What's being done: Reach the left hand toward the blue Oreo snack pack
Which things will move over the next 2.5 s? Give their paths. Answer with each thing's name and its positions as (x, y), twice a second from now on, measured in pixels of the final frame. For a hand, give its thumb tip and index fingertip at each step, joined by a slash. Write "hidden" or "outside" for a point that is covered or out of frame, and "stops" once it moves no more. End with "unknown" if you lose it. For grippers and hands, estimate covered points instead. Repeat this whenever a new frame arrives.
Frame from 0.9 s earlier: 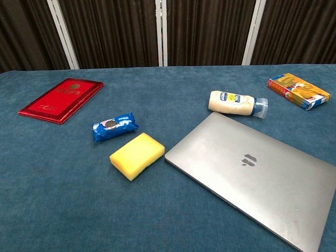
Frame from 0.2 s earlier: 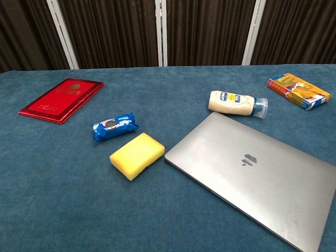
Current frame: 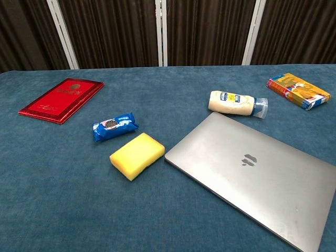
five-fingered robot hand: outside outside (0, 112)/(35, 83) (50, 129)/(87, 105) (75, 138)/(108, 116) (77, 141)/(110, 120)

